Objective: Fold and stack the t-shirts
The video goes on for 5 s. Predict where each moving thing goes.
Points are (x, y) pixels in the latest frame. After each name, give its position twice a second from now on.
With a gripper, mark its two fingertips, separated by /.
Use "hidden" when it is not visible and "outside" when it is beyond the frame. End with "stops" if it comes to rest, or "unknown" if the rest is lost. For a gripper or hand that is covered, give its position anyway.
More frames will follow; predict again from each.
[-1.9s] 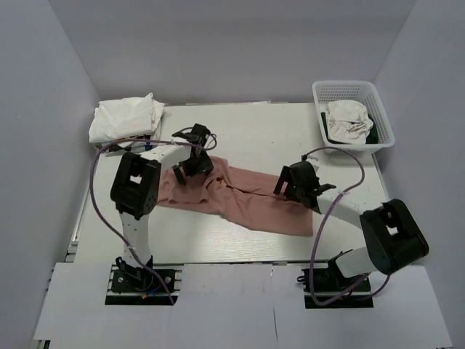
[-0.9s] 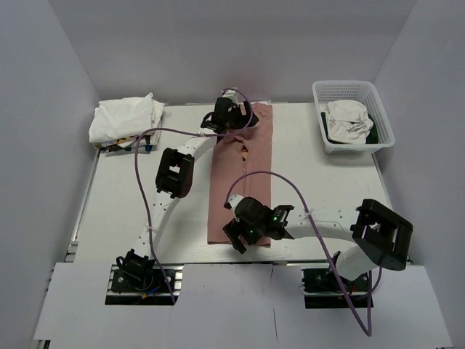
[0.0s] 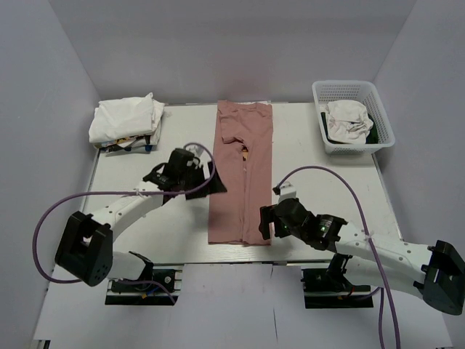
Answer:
pink t-shirt: (241, 174) (241, 174) (242, 174) (243, 168) (243, 157) (243, 149) stops
robot's left gripper: (208, 195)/(227, 190) (200, 244)/(219, 241) (214, 245)/(214, 245) (218, 232)/(218, 232) (227, 185)/(227, 185) (226, 154)/(226, 154) (225, 144)/(225, 144) (208, 144)/(229, 140) (200, 181)/(221, 176) (208, 183)/(219, 180) (216, 185)/(216, 185)
robot's right gripper: (259, 228)/(280, 222) (258, 242)/(278, 237) (265, 240)/(269, 239) (266, 235)/(266, 235) (268, 191)/(268, 191) (268, 157)/(268, 157) (267, 148)/(267, 148) (253, 143)/(274, 142) (259, 179)/(279, 180) (262, 182)/(278, 185) (267, 186)/(267, 186)

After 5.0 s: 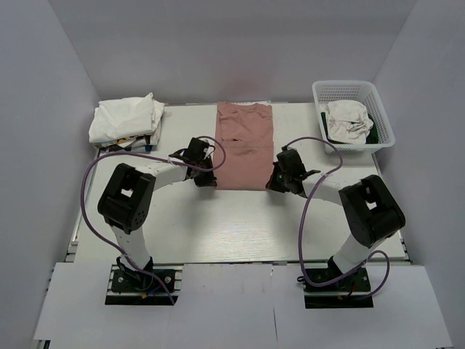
pink t-shirt: (244, 146) (243, 160) (236, 160) (236, 154) (236, 149) stops
robot's left gripper: (216, 185)/(216, 185) (219, 190)/(219, 190) (215, 164)/(215, 164) (208, 135)/(208, 135) (208, 124)/(208, 124) (200, 126)/(218, 118) (209, 128)/(226, 122) (219, 138)/(235, 133) (211, 139)/(229, 134) (200, 147)/(219, 144) (209, 144)/(221, 143)
robot's right gripper: (267, 186)/(267, 186) (273, 190)/(273, 190) (269, 166)/(269, 166) (264, 135)/(264, 135) (263, 125)/(263, 125) (253, 120)/(268, 125) (253, 124)/(269, 128) (244, 130)/(256, 134) (250, 131)/(264, 133) (268, 161)/(285, 161) (279, 160)/(299, 161)

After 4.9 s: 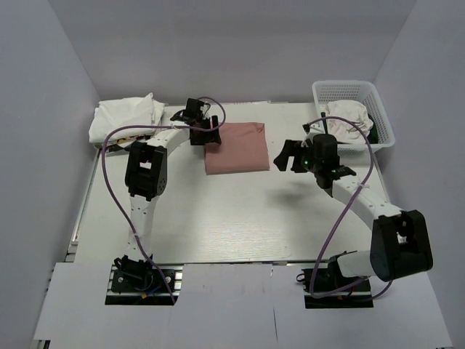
pink t-shirt: (235, 148) (240, 146) (199, 134) (171, 126) (152, 114) (147, 108) (147, 103) (147, 96) (144, 111) (139, 116) (132, 116)
robot's left gripper: (205, 145)/(221, 143) (217, 139)/(217, 139) (185, 110)/(185, 110) (152, 103)/(152, 103) (129, 90)/(129, 90) (121, 77)/(121, 77) (137, 83)/(137, 83) (136, 71)/(136, 71) (129, 88)/(129, 88) (108, 102)/(108, 102) (98, 98)/(98, 98)
robot's right gripper: (275, 160)/(294, 160) (297, 162)/(320, 163) (299, 164)/(322, 166) (300, 162)/(322, 165) (299, 162)/(321, 164) (297, 163)/(320, 165) (298, 160)/(321, 162) (299, 160)/(321, 163) (299, 165)/(321, 167) stops

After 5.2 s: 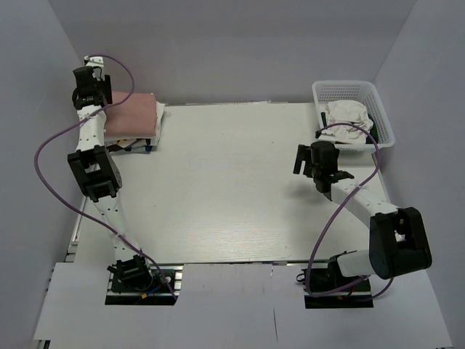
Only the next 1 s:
robot's left gripper: (87, 95)/(104, 96) (94, 98)/(117, 95) (167, 147)/(186, 142)

